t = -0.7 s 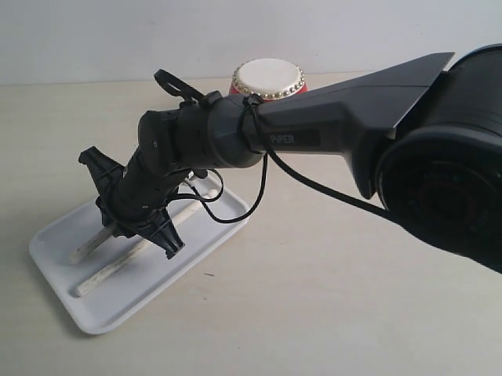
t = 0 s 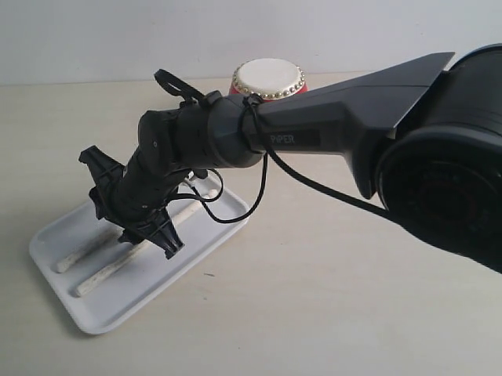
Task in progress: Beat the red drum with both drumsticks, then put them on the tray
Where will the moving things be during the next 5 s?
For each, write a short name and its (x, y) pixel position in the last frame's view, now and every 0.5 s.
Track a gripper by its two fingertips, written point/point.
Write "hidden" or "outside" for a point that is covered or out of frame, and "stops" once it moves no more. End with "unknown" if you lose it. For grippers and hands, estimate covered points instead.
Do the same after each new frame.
robot's right gripper: (104, 215)/(124, 240) (106, 144)/(131, 170) (280, 22)/(296, 27) outside outside (350, 94)/(350, 94) (348, 105)/(348, 105) (349, 100)/(349, 100) (425, 83)/(426, 82) outside outside

